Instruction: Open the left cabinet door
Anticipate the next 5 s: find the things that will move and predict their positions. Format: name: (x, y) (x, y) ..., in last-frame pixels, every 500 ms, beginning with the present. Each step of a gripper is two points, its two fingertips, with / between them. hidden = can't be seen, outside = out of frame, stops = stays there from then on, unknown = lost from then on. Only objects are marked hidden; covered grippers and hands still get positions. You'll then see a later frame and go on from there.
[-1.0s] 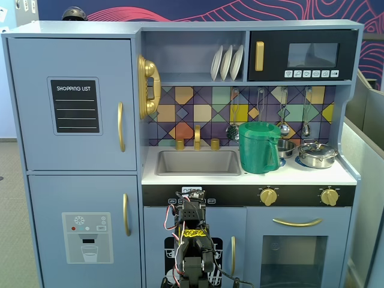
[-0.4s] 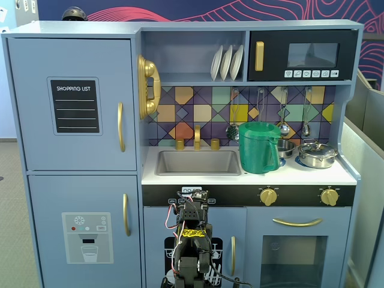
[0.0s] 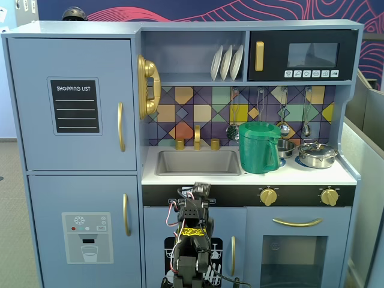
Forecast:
blue cabinet door with shopping list: (75, 104) (75, 104) (75, 104) (75, 104) (75, 104) (75, 104) (75, 104) (74, 105) (71, 110) stops
gripper: (203, 243)/(197, 242) (202, 181)/(195, 180) (177, 143)/(171, 144) (153, 140)/(144, 144) (127, 132)/(118, 138) (125, 131)/(117, 134) (127, 133)/(120, 135) (116, 138)/(109, 141) (94, 148)/(88, 153) (122, 141)/(115, 146) (148, 142)/(142, 145)

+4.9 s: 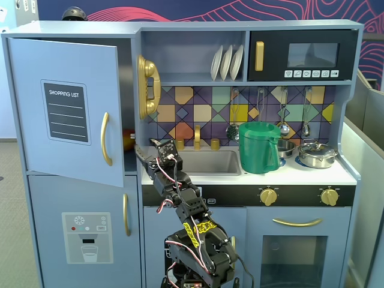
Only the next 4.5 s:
blue cabinet door with shopping list: (70, 110) (68, 111) (60, 115) (46, 119) (41, 120) stops
gripper: (149, 140)/(142, 142) (139, 147)/(133, 150) (107, 150)/(102, 155) (74, 157)/(69, 164) (94, 147)/(89, 152) (160, 158)/(154, 160) (197, 203)/(191, 203) (201, 238)/(195, 237) (200, 256)/(195, 255) (197, 256)/(196, 255)

